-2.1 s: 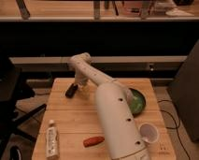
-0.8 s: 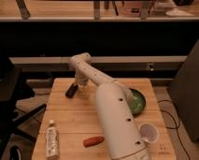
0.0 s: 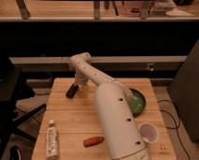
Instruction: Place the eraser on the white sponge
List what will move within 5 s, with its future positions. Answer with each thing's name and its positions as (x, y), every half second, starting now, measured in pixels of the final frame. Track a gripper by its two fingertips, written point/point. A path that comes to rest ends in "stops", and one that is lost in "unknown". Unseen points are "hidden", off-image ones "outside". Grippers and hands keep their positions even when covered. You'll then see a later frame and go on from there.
black rectangular eraser: (72, 91) (78, 95) (80, 96) (78, 95) stops
robot's right gripper: (85, 95)/(77, 88) (85, 94)/(76, 87) (83, 90)/(81, 88) (85, 87)/(83, 86) (88, 90)/(82, 86) (89, 91)/(84, 88) (89, 92)/(81, 87) (94, 93)/(85, 87) (96, 94)/(87, 88) (95, 94)/(88, 89) (90, 94)/(84, 90)

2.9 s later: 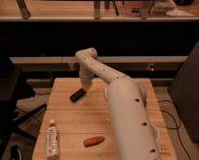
robot's right gripper: (88, 92)/(81, 87) (95, 93)/(85, 87) (95, 93)/(87, 88) (95, 94)/(87, 89) (90, 94)/(85, 90) (94, 95)/(88, 90) (95, 95)/(88, 91) (95, 95)/(88, 90) (93, 94)/(89, 91) stops

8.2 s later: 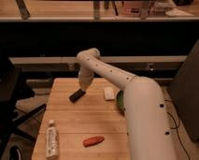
black rectangular eraser: (77, 95) (77, 95) (77, 95) (77, 95) (77, 95) (77, 96) (80, 95) (82, 93) (88, 92) (93, 91) (99, 91)
robot's right gripper: (90, 93)/(74, 85) (86, 94)/(69, 87) (84, 96)/(68, 91) (84, 99)/(71, 95) (80, 96)/(76, 95) (79, 95)/(78, 95) (83, 93)/(82, 93) (84, 92)/(83, 92) (87, 90)/(86, 89) (96, 91)/(88, 88) (101, 91)/(95, 89)

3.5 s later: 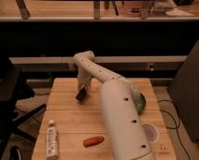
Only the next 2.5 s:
black rectangular eraser: (82, 93) (88, 92) (93, 91) (99, 91) (105, 92) (105, 92)
robot's right gripper: (84, 92)/(83, 92) (87, 90)/(86, 89) (96, 91)/(88, 88) (101, 91)/(95, 89) (106, 91)/(105, 90) (109, 92)/(102, 89)

